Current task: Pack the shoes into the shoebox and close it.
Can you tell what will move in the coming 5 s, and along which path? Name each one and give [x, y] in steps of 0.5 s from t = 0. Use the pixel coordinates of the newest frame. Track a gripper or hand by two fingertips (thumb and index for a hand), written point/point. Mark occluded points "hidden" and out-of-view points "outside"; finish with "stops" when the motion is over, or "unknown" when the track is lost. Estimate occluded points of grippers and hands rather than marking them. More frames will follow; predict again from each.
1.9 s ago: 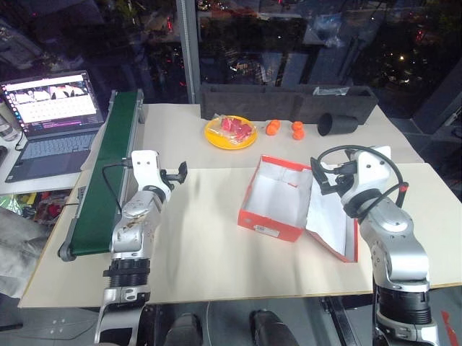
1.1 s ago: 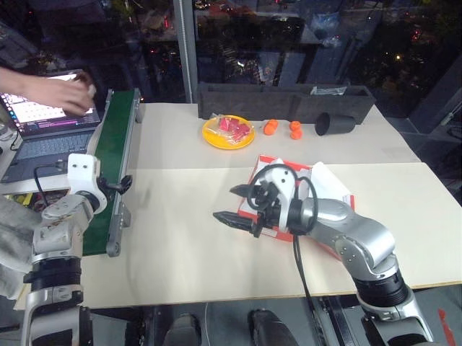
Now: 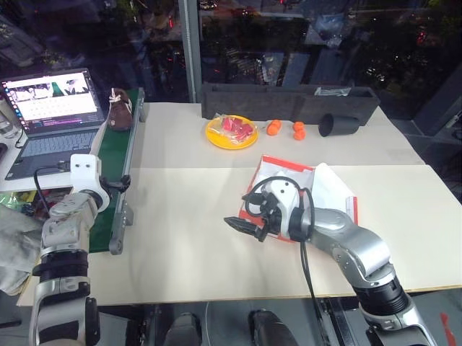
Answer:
brown shoe: [120, 110] [113, 128] [109, 145] [110, 157] [112, 159] [124, 138] [216, 139] [238, 143] [239, 144] [301, 141] [303, 190]
left gripper: [88, 174]/[128, 176] [87, 163]/[125, 165] [85, 159]/[121, 161] [93, 160]/[118, 162] [99, 161]/[116, 163] [109, 142]/[129, 145] [207, 140]/[218, 145] [230, 143]/[239, 147] [232, 145]/[241, 150] [226, 173]/[241, 187] [246, 186]/[257, 205]
right gripper: [224, 219]/[242, 197] [227, 218]/[245, 197] [226, 217]/[244, 196] [226, 214]/[245, 193] [227, 211]/[247, 191] [227, 170]/[250, 160] [230, 132]/[245, 127] [234, 130]/[246, 125] [239, 134]/[248, 129] [302, 133]/[310, 127] [302, 180]/[309, 174]

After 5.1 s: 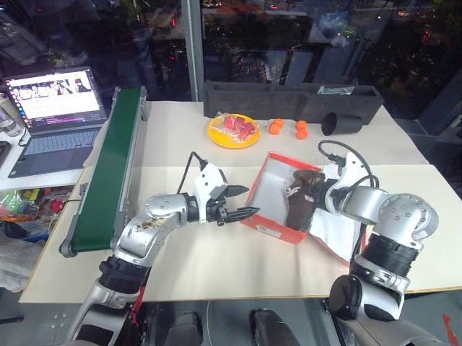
brown shoe: [303, 200] [297, 204] stops
brown shoe: hidden hidden hidden hidden hidden hidden [134, 103] [129, 122] [124, 141] [122, 159] [150, 147]
left gripper: [250, 189]/[260, 209] [248, 188]/[260, 208] [170, 149]/[193, 155] [107, 158]/[141, 160] [93, 159]/[129, 161] [94, 160]/[129, 162] [92, 160]/[127, 162] [93, 160]/[127, 162] [94, 159]/[127, 162] [104, 165]/[124, 166] [135, 157]/[157, 160]
right gripper: [302, 190]/[308, 184] [283, 197]/[295, 183] [255, 159]/[279, 143] [240, 212]/[258, 187] [237, 220]/[253, 193] [237, 218]/[253, 192] [236, 215]/[253, 190] [236, 216]/[253, 192] [235, 218]/[252, 194] [233, 215]/[251, 191] [233, 198]/[250, 177]

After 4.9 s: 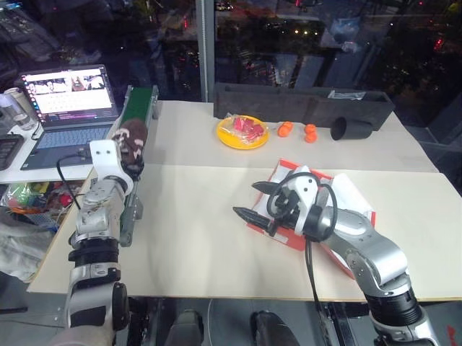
brown shoe: [131, 146] [229, 150] [241, 156] [261, 148] [287, 163] [269, 204] [261, 206] stops
left gripper: [114, 156]/[136, 158] [219, 158]/[238, 167] [228, 165]/[247, 175] [226, 173]/[245, 189] [220, 183]/[239, 202] [225, 186]/[244, 206] [229, 188]/[248, 209] [230, 191]/[247, 213] [231, 191]/[242, 217] [236, 194]/[244, 220] [235, 193]/[244, 219]
right gripper: [232, 208]/[251, 185] [233, 154]/[245, 148] [246, 149]/[255, 144] [265, 139]/[273, 134] [294, 155]/[301, 149] [268, 197]/[275, 192] [253, 203]/[260, 194] [258, 165]/[263, 161] [293, 244]/[298, 241] [320, 272]/[325, 269] [324, 241]/[330, 233]

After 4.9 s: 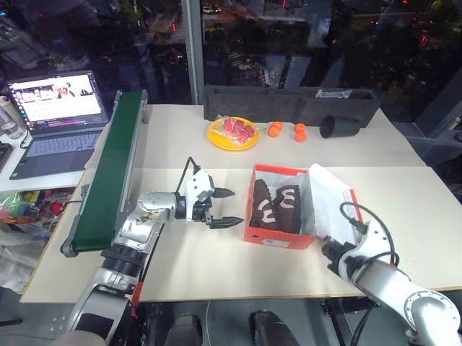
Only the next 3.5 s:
brown shoe: [288, 208] [288, 199] [288, 198] [287, 197] [285, 195] [282, 191] [282, 190] hidden
red shoebox with hinged lid: [297, 208] [298, 197] [297, 196] [297, 195] [296, 188] [287, 181] [275, 189] [275, 192]
white VR controller: hidden hidden hidden [82, 245] [97, 247] hidden hidden hidden
left gripper: [235, 194]/[244, 220] [235, 189]/[243, 216] [235, 184]/[244, 211] [235, 181]/[244, 207] stops
right gripper: [323, 246]/[328, 239] [327, 223]/[340, 208] [341, 225]/[354, 207] [352, 224]/[367, 205] [366, 194]/[384, 182] [343, 159]/[355, 155] [282, 178]/[285, 174] [271, 199]/[275, 195]
human hand on the left: outside outside outside [187, 247]/[48, 241] [134, 214]/[49, 210] [27, 180]/[0, 173] outside outside

